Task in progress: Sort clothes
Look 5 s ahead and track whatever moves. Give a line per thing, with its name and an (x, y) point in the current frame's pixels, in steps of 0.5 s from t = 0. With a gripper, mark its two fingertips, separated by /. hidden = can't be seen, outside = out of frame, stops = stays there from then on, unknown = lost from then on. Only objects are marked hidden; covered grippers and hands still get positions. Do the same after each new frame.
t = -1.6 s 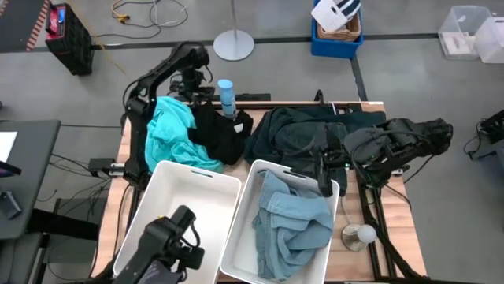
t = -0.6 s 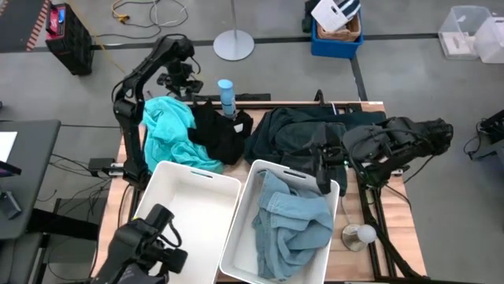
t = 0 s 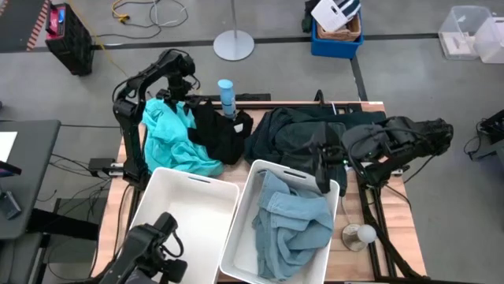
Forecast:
turquoise shorts: (175, 140) (175, 140) (175, 140) (175, 140) (175, 140) (175, 139) (178, 139) (179, 135) (193, 130) (210, 126) (237, 139)
robot's left gripper: (177, 114)/(186, 116) (181, 113)/(191, 115) (185, 117)/(193, 117) (185, 120)/(192, 120) (191, 120)/(191, 120) (189, 108)/(189, 108) (181, 96)/(181, 96) (175, 89)/(175, 89) (179, 69)/(179, 69) (216, 67)/(216, 67) (256, 88)/(256, 88)
robot's right gripper: (289, 166)/(291, 153) (289, 162)/(291, 148) (289, 162)/(291, 148) (289, 163)/(291, 149) (289, 163)/(291, 149) (289, 163)/(291, 149) (289, 163)/(291, 149) (287, 157)/(289, 143) (286, 153)/(288, 139) (292, 144)/(293, 128) (315, 137)/(313, 118)

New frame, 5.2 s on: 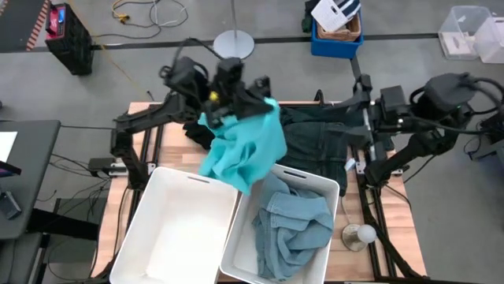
turquoise shorts: (246, 145) (261, 174) (260, 185) (258, 178) (252, 161) (260, 162) (265, 187) (269, 202) (271, 205) (275, 205) (275, 205)
robot's left gripper: (273, 108)/(273, 108) (314, 187)/(314, 187) (298, 231)/(298, 231) (309, 211)/(309, 211) (265, 129)/(265, 129) (281, 103)/(281, 103) (321, 176)/(321, 176) (308, 213)/(307, 213) (306, 196)/(302, 209) (248, 144)/(250, 158) (243, 158)/(244, 172)
robot's right gripper: (326, 131)/(323, 111) (340, 122)/(337, 101) (339, 126)/(337, 105) (338, 129)/(335, 108) (335, 123)/(334, 103) (333, 116)/(333, 96) (331, 109)/(332, 89) (330, 112)/(331, 92) stops

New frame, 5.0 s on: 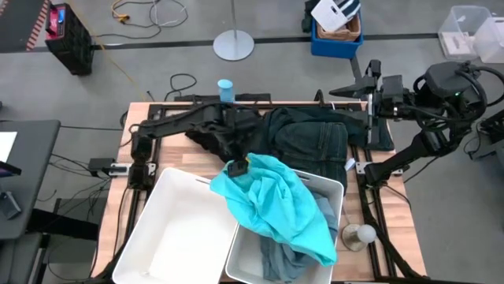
turquoise shorts: (275, 205) (275, 205) (277, 202) (276, 222) (276, 224) (275, 228) (274, 231) (277, 232) stops
robot's left gripper: (243, 158)/(244, 172) (245, 162)/(245, 166) (275, 153)/(275, 154) (308, 217)/(308, 217) (306, 189)/(299, 199) (274, 178)/(271, 189) (277, 222)/(276, 228) (281, 230)/(279, 235) (293, 187)/(292, 194) (276, 205)/(275, 212) (288, 203)/(287, 212)
robot's right gripper: (328, 112)/(329, 94) (327, 113)/(328, 94) (327, 111)/(328, 93) (327, 103)/(328, 86) (326, 107)/(327, 91) (326, 106)/(327, 89) (325, 104)/(327, 87) (321, 105)/(323, 89) stops

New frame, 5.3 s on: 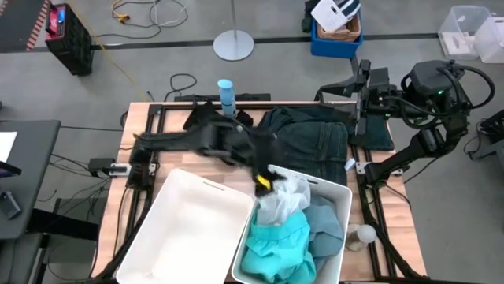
robot's left gripper: (286, 165)/(287, 177) (252, 132)/(255, 143) (233, 118)/(238, 128) (215, 105)/(222, 115) (197, 99)/(205, 107) (194, 97)/(201, 105) (194, 97)/(201, 106) (194, 97)/(202, 106) (195, 98)/(202, 107) (195, 100)/(202, 109) (206, 105)/(211, 115)
robot's right gripper: (318, 106)/(320, 89) (305, 114)/(307, 98) (294, 115)/(299, 101) (284, 111)/(289, 102) (241, 135)/(247, 128) (228, 145)/(236, 140) (225, 148)/(234, 144) (223, 156)/(230, 153) (222, 153)/(222, 153) (223, 129)/(223, 129) (232, 105)/(232, 105)

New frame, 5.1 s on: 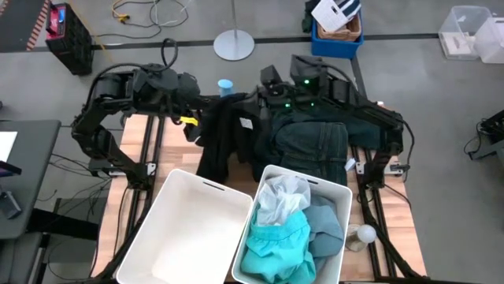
black garment with white tag: (227, 135) (227, 159) (228, 183) (227, 206) (228, 212) (226, 212) (226, 216) stops
robot's left gripper: (211, 105)/(216, 116) (193, 88)/(198, 98) (183, 86)/(190, 94) (187, 87)/(194, 96) (179, 86)/(185, 95) (176, 85)/(182, 95) (178, 86)/(184, 95) (183, 87)/(189, 96) stops
robot's right gripper: (233, 104)/(233, 104) (238, 129)/(238, 129) (259, 166)/(259, 166) (207, 209)/(207, 209) (186, 216)/(186, 216) (188, 220)/(188, 216) (214, 222)/(214, 211) (220, 203)/(218, 189) (248, 189)/(248, 175) (248, 195)/(248, 181) (245, 193)/(245, 193)

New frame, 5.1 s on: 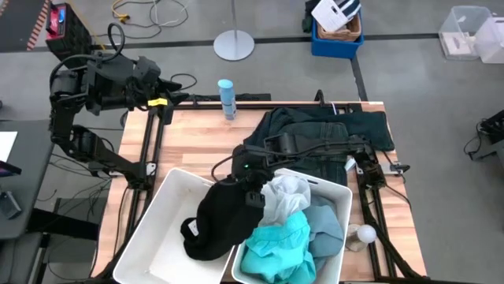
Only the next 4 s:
black garment with white tag: (224, 218) (211, 214) (208, 229) (209, 225) stops
robot's left gripper: (182, 86)/(189, 95) (182, 86)/(189, 95) (182, 85)/(189, 95) (184, 87)/(190, 97) (199, 95)/(204, 105) (220, 130)/(224, 140) (239, 175)/(239, 185) (244, 192)/(245, 201) (243, 193)/(243, 195)
robot's right gripper: (243, 192)/(243, 192) (203, 199)/(203, 199) (199, 230)/(198, 229) (200, 217)/(198, 208) (216, 206)/(214, 192) (255, 143)/(257, 127) (296, 96)/(300, 80) (302, 95)/(306, 79) (302, 92)/(307, 76)

